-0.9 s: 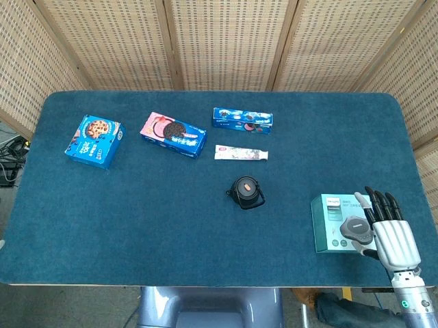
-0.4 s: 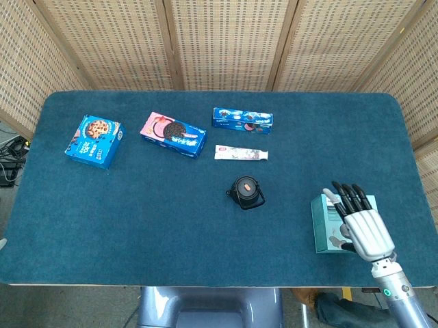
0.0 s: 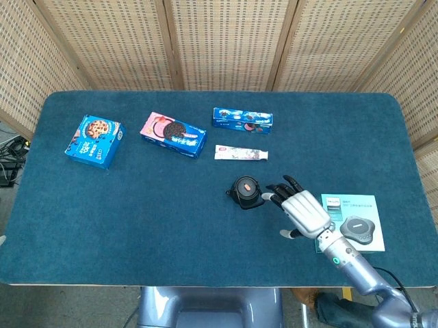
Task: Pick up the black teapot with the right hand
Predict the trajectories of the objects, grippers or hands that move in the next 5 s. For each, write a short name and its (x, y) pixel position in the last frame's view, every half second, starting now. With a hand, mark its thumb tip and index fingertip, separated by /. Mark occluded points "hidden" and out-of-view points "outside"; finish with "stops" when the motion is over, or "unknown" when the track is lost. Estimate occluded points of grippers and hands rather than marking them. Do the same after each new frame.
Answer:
black teapot: (246, 192) (246, 192) (246, 192) (247, 193) (247, 194) (247, 194) (246, 195) (246, 205) (249, 211) (257, 208) (245, 204)
right robot hand: (281, 232)/(263, 196) (257, 224)/(243, 196) (256, 222)/(244, 199) (258, 223)/(249, 203) (260, 226)/(252, 208) (260, 228)/(252, 213) (258, 228)/(254, 217) (250, 222)/(249, 211) (243, 219)/(248, 206) (237, 216)/(256, 202) (218, 206)/(248, 200)

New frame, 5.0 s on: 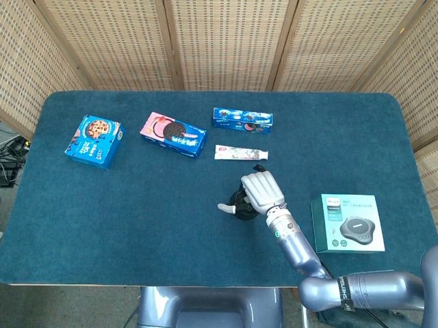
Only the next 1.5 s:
right robot hand: (218, 206)/(248, 200) (233, 194)/(248, 199) (235, 191)/(249, 199) (237, 192)/(250, 200)

